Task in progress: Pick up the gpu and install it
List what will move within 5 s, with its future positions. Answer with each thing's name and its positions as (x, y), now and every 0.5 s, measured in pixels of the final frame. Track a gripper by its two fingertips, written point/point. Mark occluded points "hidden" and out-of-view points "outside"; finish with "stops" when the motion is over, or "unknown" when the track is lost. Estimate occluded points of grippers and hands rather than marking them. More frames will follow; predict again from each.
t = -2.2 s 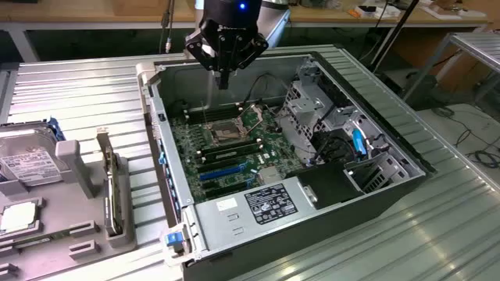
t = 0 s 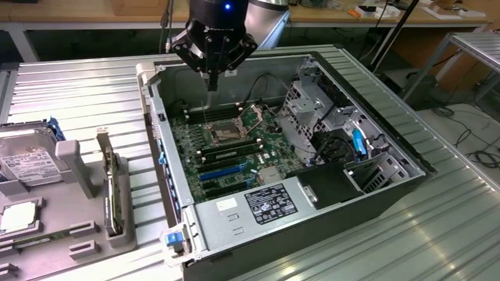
gripper: (214, 87)/(213, 87) (210, 88)/(210, 88) (208, 88)/(207, 88) (204, 89)/(204, 89) (201, 90)/(201, 90) (199, 90)/(198, 90) (195, 91)/(194, 91) (191, 92)/(191, 92) (189, 92)/(188, 92) (184, 93)/(184, 93) (181, 95)/(180, 95)

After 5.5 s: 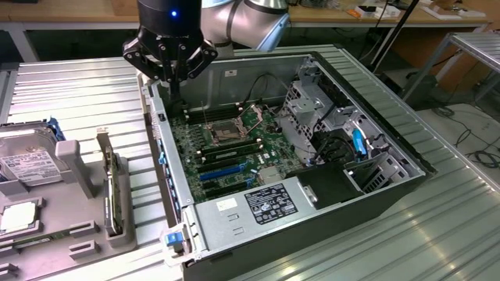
gripper: (177, 95)/(177, 95) (173, 96)/(173, 96) (170, 97)/(169, 97) (165, 98)/(165, 98) (162, 99)/(162, 99) (159, 100)/(158, 100) (153, 101)/(152, 101) (148, 102)/(148, 102) (142, 103)/(142, 103) (137, 104)/(136, 104) (131, 106)/(130, 106)

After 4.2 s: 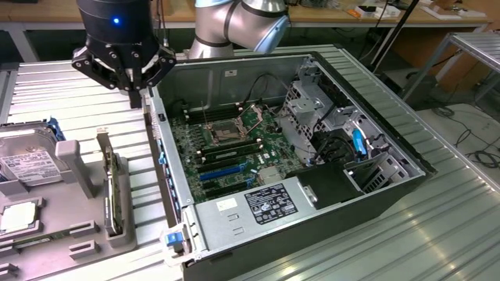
gripper: (140, 104)/(140, 104) (134, 105)/(133, 105) (129, 106)/(129, 106) (124, 107)/(123, 107) (117, 109)/(117, 109) (111, 110)/(111, 110) (102, 112)/(102, 112) (102, 112)/(102, 112) (102, 113)/(102, 113) (102, 115)/(102, 115) (103, 121)/(103, 122)

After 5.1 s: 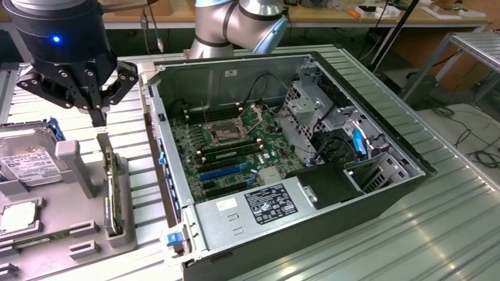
gripper: (103, 122)/(103, 122) (104, 128)/(103, 128) (105, 134)/(104, 134) (106, 147)/(106, 147) (107, 154)/(107, 155) (107, 158)/(107, 158) (116, 156)/(98, 159) (123, 155)/(91, 160) (123, 157)/(92, 162) (124, 160)/(93, 166) (126, 164)/(95, 169)

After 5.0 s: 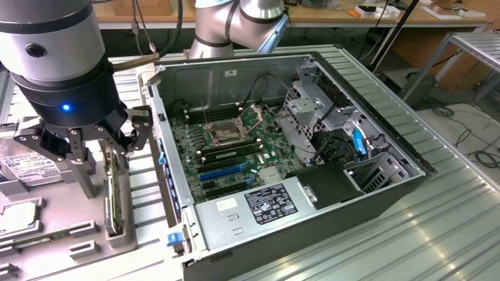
gripper: (126, 164)/(95, 169) (127, 167)/(97, 172) (128, 171)/(99, 176) (129, 174)/(100, 179) (129, 178)/(102, 183) (126, 180)/(98, 185) (123, 186)/(96, 191) (123, 189)/(96, 194) (123, 194)/(96, 199) (124, 196)/(98, 201) (125, 198)/(99, 204)

